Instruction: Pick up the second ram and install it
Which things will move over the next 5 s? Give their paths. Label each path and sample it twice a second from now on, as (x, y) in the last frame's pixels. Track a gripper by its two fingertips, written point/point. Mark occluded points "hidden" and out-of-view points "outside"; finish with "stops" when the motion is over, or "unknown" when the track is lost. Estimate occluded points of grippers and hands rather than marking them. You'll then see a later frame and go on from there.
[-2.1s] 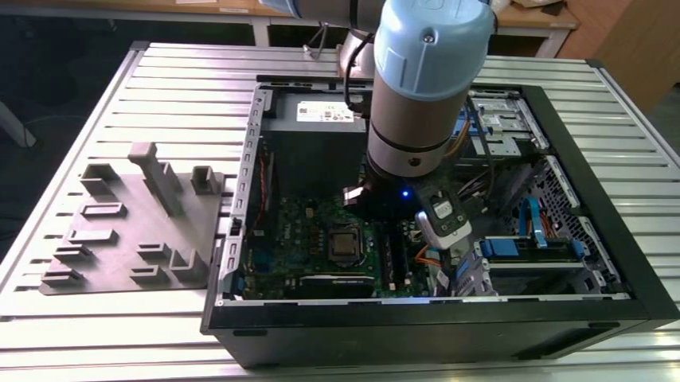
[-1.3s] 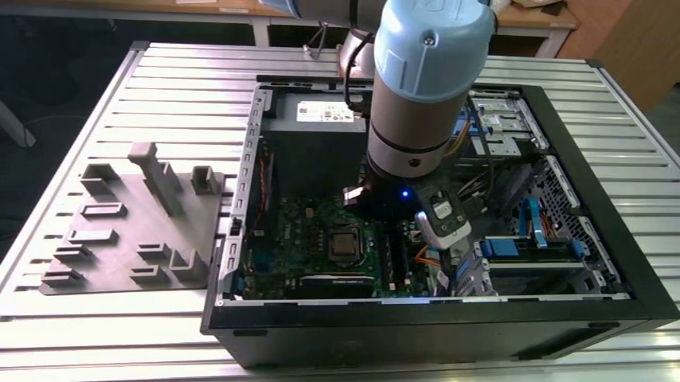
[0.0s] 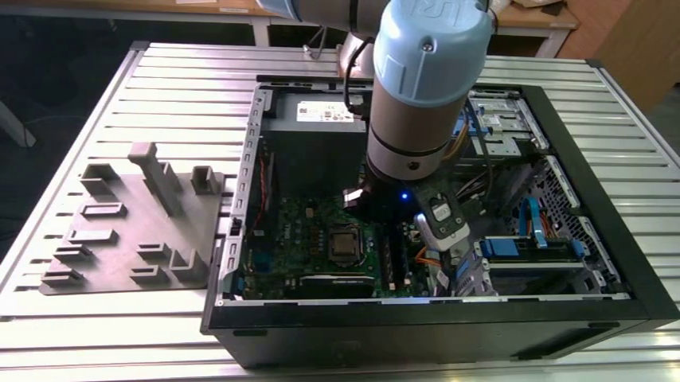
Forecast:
gripper: (391, 234)/(391, 234) (391, 234)/(391, 234) (390, 234)/(390, 234) (390, 234)/(390, 234) (395, 234)/(386, 234) (395, 233)/(386, 233) (397, 226)/(388, 227) (399, 220)/(390, 220) stops

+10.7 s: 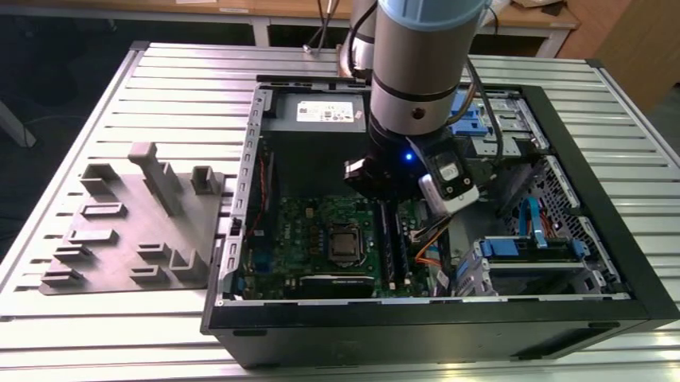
gripper: (394, 216)/(394, 216) (396, 215)/(396, 215) (399, 212)/(399, 212) (398, 207)/(398, 207) (397, 204)/(397, 204) (395, 203)/(395, 203) (392, 203)/(392, 203) stops

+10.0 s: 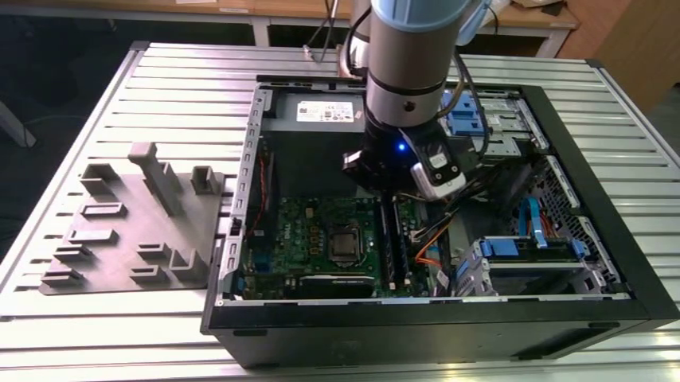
gripper: (390, 206)/(390, 206) (391, 210)/(391, 210) (392, 214)/(392, 214) (392, 218)/(392, 218) (393, 224)/(393, 224) (394, 231)/(394, 231) (395, 238)/(395, 238) (396, 244)/(396, 244) (397, 247)/(397, 247) stops

